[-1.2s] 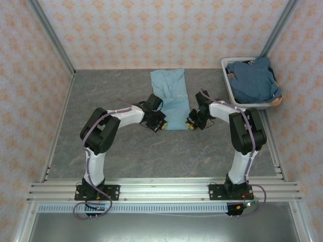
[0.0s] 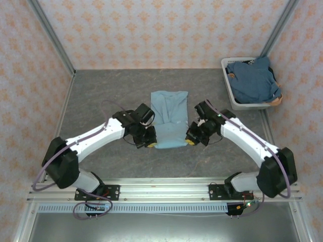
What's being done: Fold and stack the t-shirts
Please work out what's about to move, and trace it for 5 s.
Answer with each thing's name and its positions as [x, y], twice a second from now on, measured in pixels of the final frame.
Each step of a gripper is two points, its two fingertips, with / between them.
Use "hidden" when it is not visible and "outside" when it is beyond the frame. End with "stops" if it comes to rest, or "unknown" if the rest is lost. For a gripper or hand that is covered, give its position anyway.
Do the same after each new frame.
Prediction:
light blue printed t-shirt: [170, 119] [170, 123] [171, 120] [169, 118] [169, 114] [172, 110] [172, 110] [172, 110] [172, 110] [157, 103] [138, 94]
robot's left gripper: [155, 145]/[155, 145] [152, 138]/[152, 138] [155, 120]/[155, 120] [155, 106]/[155, 106] [158, 99]/[159, 97] [150, 96]/[157, 90] [162, 127]/[167, 121] [176, 132]/[180, 125] [177, 132]/[180, 124] [179, 123]/[179, 122] [145, 108]/[145, 108]
robot's right gripper: [186, 142]/[186, 142] [186, 135]/[186, 135] [186, 120]/[186, 120] [182, 106]/[182, 106] [183, 102]/[183, 102] [184, 90]/[190, 98] [190, 99]/[192, 101] [180, 102]/[182, 104] [180, 103]/[181, 104] [180, 101]/[182, 104] [193, 88]/[198, 93]

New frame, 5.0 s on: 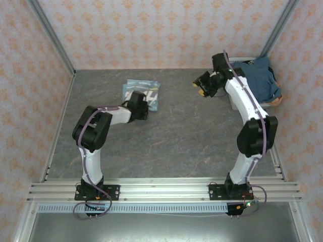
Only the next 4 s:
light blue printed t-shirt: [141, 95] [108, 89] [100, 87] stops
robot's left gripper: [148, 109]/[148, 109] [110, 100]/[110, 100] [105, 96]/[106, 95] [101, 93]/[111, 78] [88, 106]/[104, 94] [81, 136]/[99, 127] [92, 121]/[110, 118] [96, 113]/[114, 111] [97, 113]/[115, 111]
robot's right gripper: [193, 86]/[197, 91] [197, 107]/[202, 112] [197, 107]/[203, 112] [199, 86]/[209, 96] [202, 91]/[216, 101] [221, 117]/[240, 122] [223, 117]/[241, 120] [222, 112]/[240, 115] [220, 110]/[238, 113]

